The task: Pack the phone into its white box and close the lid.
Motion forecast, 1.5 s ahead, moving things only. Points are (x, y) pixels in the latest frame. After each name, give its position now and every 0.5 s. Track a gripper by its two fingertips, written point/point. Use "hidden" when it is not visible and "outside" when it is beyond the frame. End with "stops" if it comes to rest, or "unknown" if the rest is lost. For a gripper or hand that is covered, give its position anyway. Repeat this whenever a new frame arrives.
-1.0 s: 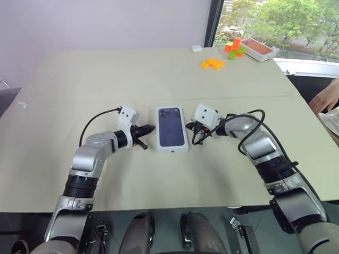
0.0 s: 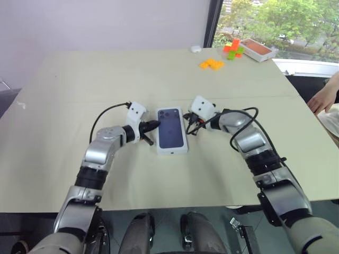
left gripper: (160, 122)/(160, 123) (153, 123)/(156, 126) (142, 120)/(149, 126) (127, 116)/(139, 128)
right gripper: (183, 115)/(183, 116) (185, 113)/(182, 119) (187, 114)/(181, 125) (194, 111)/(184, 128)

